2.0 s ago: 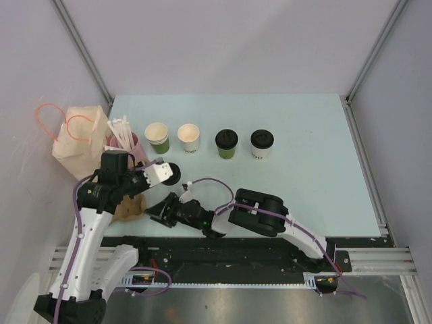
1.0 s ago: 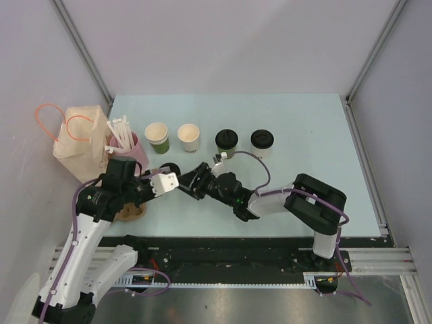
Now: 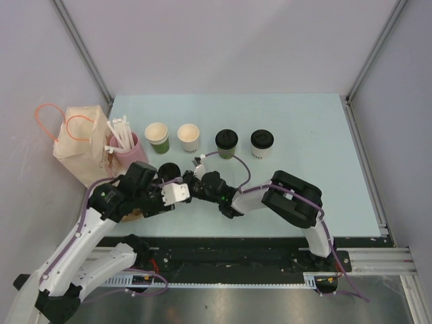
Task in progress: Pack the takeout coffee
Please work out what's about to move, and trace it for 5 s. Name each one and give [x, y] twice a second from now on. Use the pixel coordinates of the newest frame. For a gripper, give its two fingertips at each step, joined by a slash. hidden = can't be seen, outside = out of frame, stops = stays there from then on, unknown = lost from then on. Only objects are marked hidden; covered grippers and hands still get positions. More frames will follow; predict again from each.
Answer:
paper bag with orange handles: [86, 146] [86, 146] [86, 146] [86, 147] [86, 148] [88, 128] [92, 101] [96, 75] [164, 128] [198, 171] [208, 197]
brown cardboard cup carrier: [117, 207] [145, 206] [161, 197] [189, 181] [201, 178] [220, 170] [240, 160] [260, 151] [283, 154] [279, 171] [264, 191]
robot's left gripper: [157, 192]/[161, 207] [136, 159]/[154, 178] [95, 132]/[119, 140] [76, 133]/[101, 139] [84, 139]/[96, 142] [93, 135]/[93, 135] [105, 97]/[105, 97] [109, 90]/[109, 90] [165, 142]/[165, 142] [193, 192]/[193, 192] [199, 196]/[199, 196]
robot's right gripper: [161, 191]/[161, 191] [175, 195]/[175, 195] [192, 186]/[192, 186] [221, 173]/[221, 173] [233, 173]/[233, 173] [236, 173]/[236, 173] [265, 161]/[265, 161] [289, 155]/[289, 155] [311, 158]/[311, 158] [305, 182]/[305, 182] [287, 189]/[287, 189]

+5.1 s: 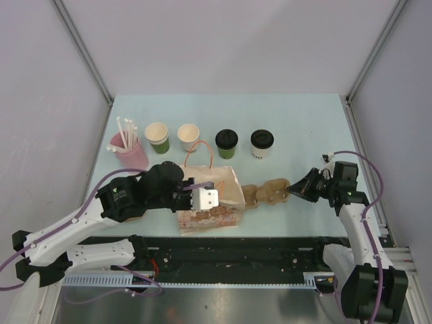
brown cardboard cup carrier: [263, 194] [267, 197] [268, 198] [268, 198] [268, 197] [277, 184] [260, 152] [225, 171] [212, 180] [208, 186] [205, 189]
robot's left gripper: [199, 196]/[199, 196] [197, 189]/[197, 214] [179, 155]/[190, 185] [163, 150]/[180, 171] [169, 157]/[183, 179] [162, 151]/[178, 173] [179, 173]/[179, 173] [181, 178]/[181, 178] [183, 181]/[183, 181] stops
robot's right gripper: [287, 189]/[287, 189] [291, 182]/[302, 189] [264, 179]/[282, 180] [257, 194]/[275, 192] [261, 197]/[270, 196] [273, 181]/[282, 181] [245, 145]/[255, 143] [192, 171]/[201, 166] [211, 174]/[219, 170] [206, 185]/[214, 180] [201, 189]/[209, 184]

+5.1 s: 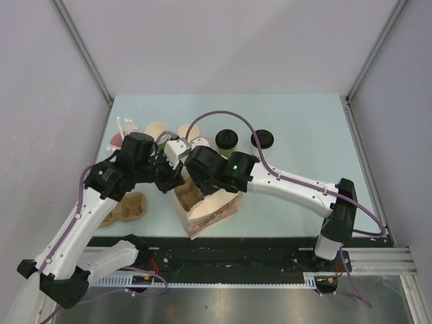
robot's left gripper: [183, 179]/[184, 181] [174, 163]/[183, 182] [194, 197]/[195, 219] [196, 212]/[195, 225] [183, 174]/[188, 193] [187, 174]/[190, 181] [181, 172]/[183, 175] [184, 176]/[185, 178] stops
robot's right gripper: [201, 189]/[209, 184] [200, 190]/[209, 186] [199, 190]/[208, 186] [200, 189]/[209, 185] [202, 193]/[211, 189] [203, 193]/[212, 189] [204, 199]/[212, 195] [202, 196]/[211, 192] [201, 189]/[210, 185] [199, 194]/[207, 190] [203, 203]/[211, 199]

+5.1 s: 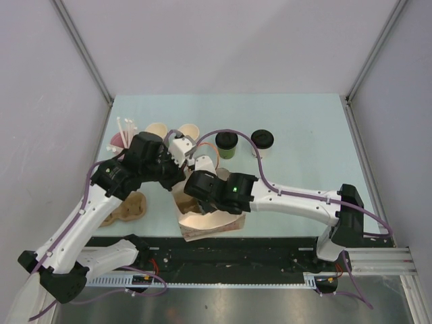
paper bag with orange handles: [209, 205] [209, 206] [209, 207] [209, 209] [208, 206] [207, 206] [208, 205] [211, 209] [213, 209] [213, 204] [212, 196]
robot's left gripper: [185, 177]/[185, 177] [188, 180]/[188, 180] [186, 178]/[186, 178] [184, 177]/[184, 177] [185, 180]/[185, 180] [181, 177]/[181, 177] [183, 178]/[183, 178] [190, 182]/[190, 182] [192, 182]/[192, 182] [192, 180]/[192, 180] [194, 176]/[194, 176]
robot's right gripper: [203, 204]/[212, 200] [204, 203]/[212, 198] [203, 210]/[212, 206] [205, 215]/[214, 210] [206, 218]/[214, 214] [207, 222]/[215, 218] [203, 225]/[218, 217] [194, 217]/[215, 204] [195, 207]/[217, 193] [195, 203]/[217, 188] [194, 204]/[216, 189]

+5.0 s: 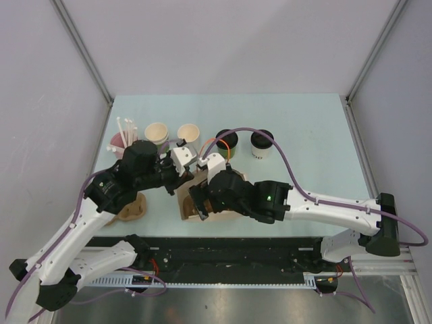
paper bag with orange handles: [212, 196] [205, 190] [206, 189] stops
white coffee cup with black lid: [261, 144] [261, 144] [261, 144] [261, 144] [261, 144] [261, 144] [261, 144] [261, 143] [264, 144] [257, 135] [233, 146]
robot's left gripper: [194, 176]/[194, 176] [193, 181]/[193, 181] [190, 179]/[191, 180] [179, 164]/[188, 175] [167, 159]/[181, 174] [161, 158]/[176, 172] [163, 159]/[178, 174] [164, 160]/[179, 174] [166, 160]/[180, 175] [165, 160]/[179, 174] [162, 162]/[176, 175]
robot's right gripper: [194, 204]/[216, 189] [194, 195]/[215, 179] [209, 185]/[230, 167] [270, 136]/[297, 134] [262, 137]/[275, 131] [248, 137]/[256, 131] [252, 138]/[257, 134] [254, 138]/[258, 136] [257, 139]/[257, 139] [262, 129]/[262, 129] [230, 151]/[230, 151]

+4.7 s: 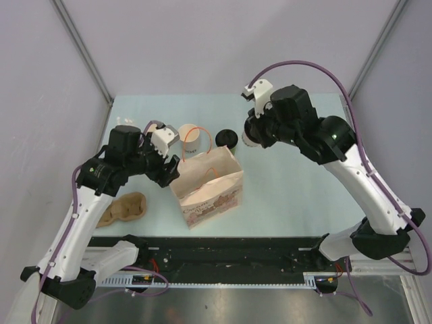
paper bag with orange handles: [208, 186] [207, 187] [206, 187] [205, 188] [205, 190] [205, 195] [204, 192] [204, 190] [209, 193] [213, 194] [212, 192]
white coffee cup with black lid: [254, 132] [223, 153] [195, 172] [191, 175] [188, 178] [188, 182] [188, 180] [192, 181] hidden hidden hidden
robot's left gripper: [164, 159]/[179, 174] [164, 164]/[176, 175] [171, 170]/[173, 172] [176, 173]/[176, 173] [174, 172]/[174, 172] [175, 172]/[175, 172] [178, 173]/[178, 173] [176, 175]/[176, 175] [182, 165]/[182, 165] stops
robot's right gripper: [253, 131]/[253, 131] [217, 154]/[217, 154] [194, 173]/[194, 173] [189, 181]/[189, 181] [187, 182]/[187, 182] [188, 186]/[188, 186] [186, 178]/[186, 178] [187, 180]/[187, 180] [197, 201]/[197, 201] [198, 201]/[198, 201] [195, 204]/[195, 204]

